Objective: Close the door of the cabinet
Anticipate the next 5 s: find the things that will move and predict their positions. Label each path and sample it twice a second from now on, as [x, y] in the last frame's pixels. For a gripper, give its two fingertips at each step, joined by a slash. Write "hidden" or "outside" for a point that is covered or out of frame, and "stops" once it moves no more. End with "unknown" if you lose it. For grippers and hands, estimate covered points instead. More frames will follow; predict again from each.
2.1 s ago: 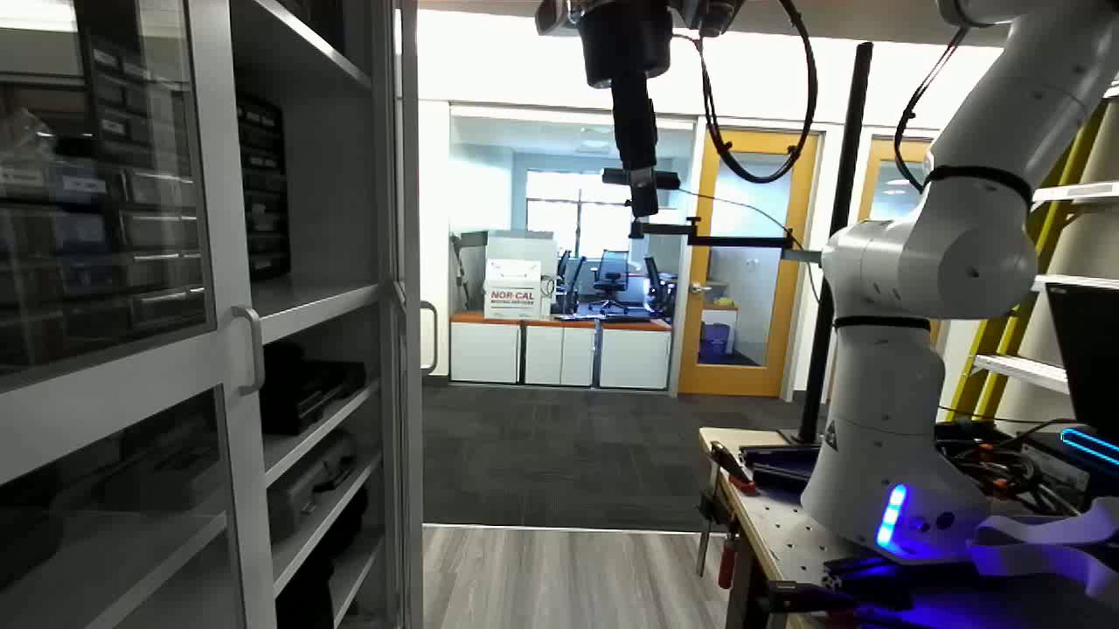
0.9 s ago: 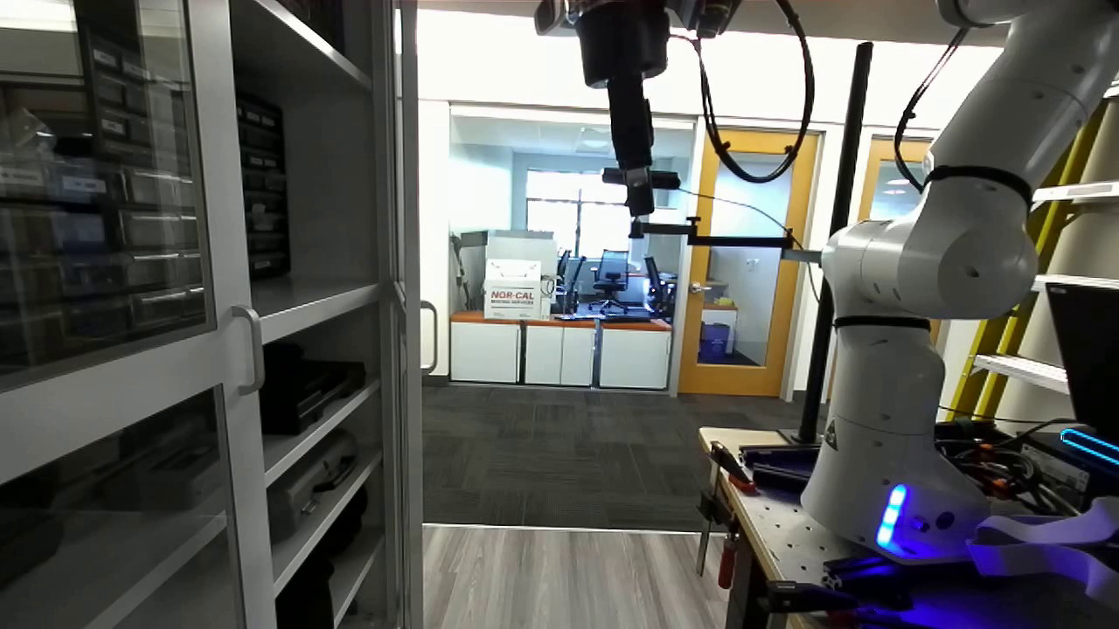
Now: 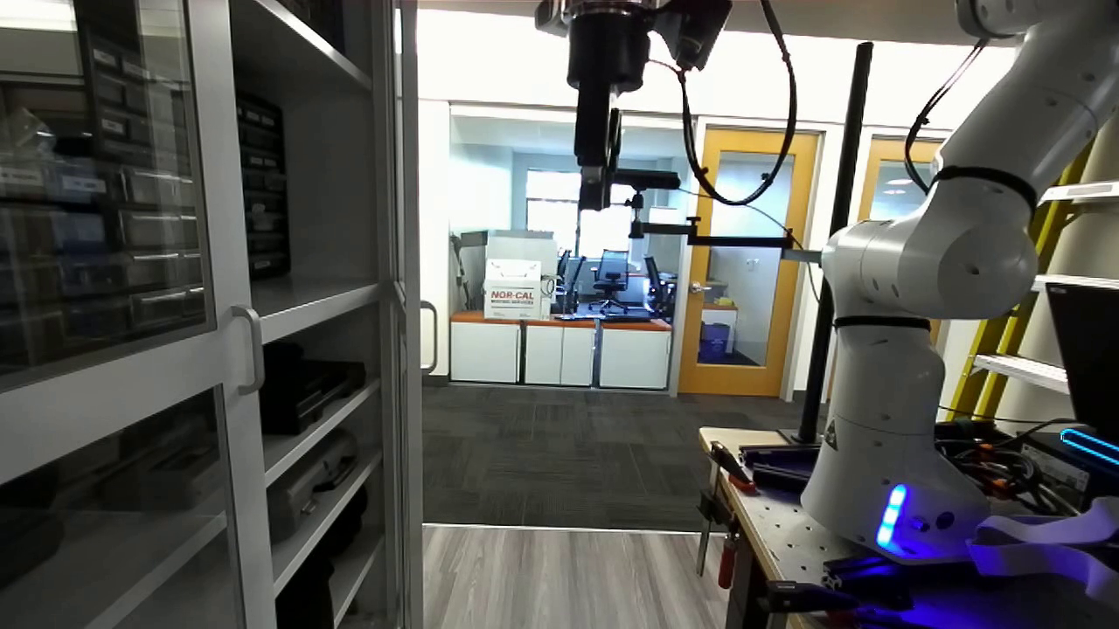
gripper: [598, 208]/[588, 210] [590, 207]/[584, 209] [575, 218]/[568, 224] [575, 220]/[567, 226] [560, 209]/[549, 212] [549, 207]/[542, 210] [530, 212]/[530, 218] [509, 229]/[511, 239] [501, 237]/[504, 250] [499, 245]/[501, 258] [486, 254]/[490, 270]

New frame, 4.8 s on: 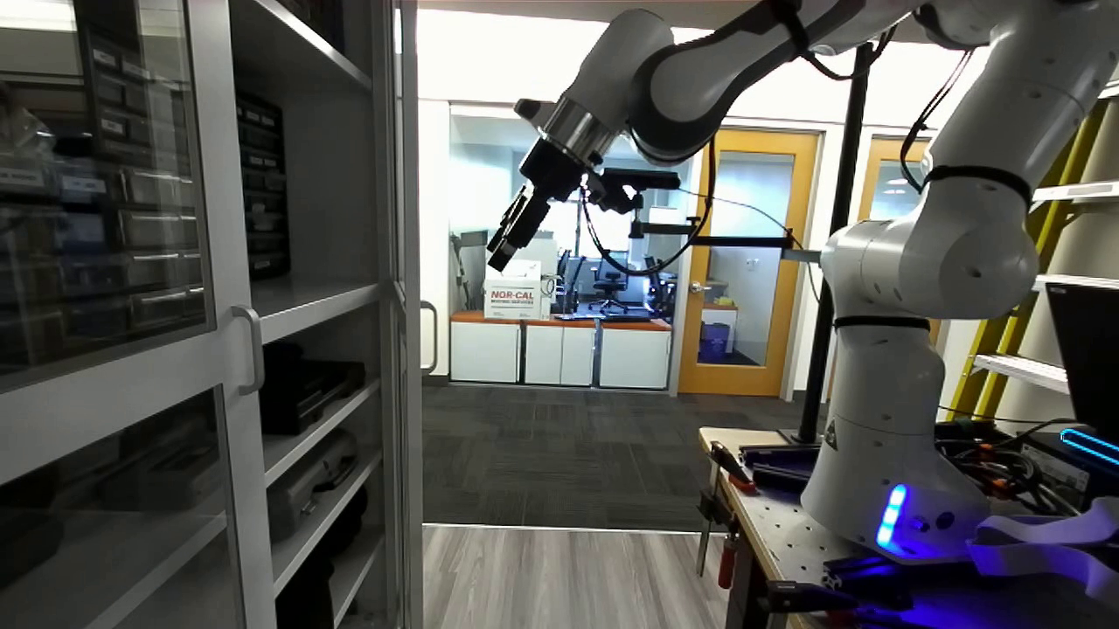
gripper: [491, 251]/[494, 266] [481, 262]/[487, 278] [476, 273]/[483, 286] [464, 287]/[471, 303] [453, 291]/[460, 308] [452, 292]/[458, 308] [451, 307]/[456, 320] [443, 318]/[448, 330] [429, 319]/[434, 331] [424, 325]/[426, 329] [419, 326]/[420, 329]

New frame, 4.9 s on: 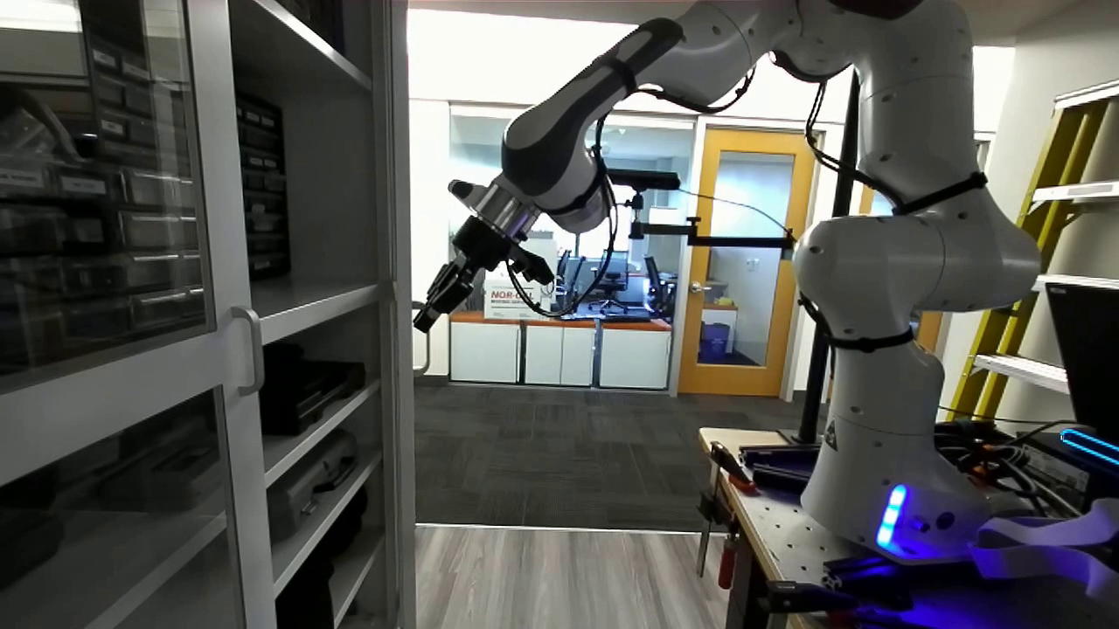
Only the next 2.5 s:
gray glass-paneled cabinet door: [402, 314] [391, 314] [376, 314] [354, 312] [334, 310] [329, 309]
gripper: [420, 326]/[421, 329] [406, 326]/[406, 329] [385, 326]/[383, 329] [342, 326]/[339, 330] [291, 325]/[286, 330] [281, 327]/[274, 336]

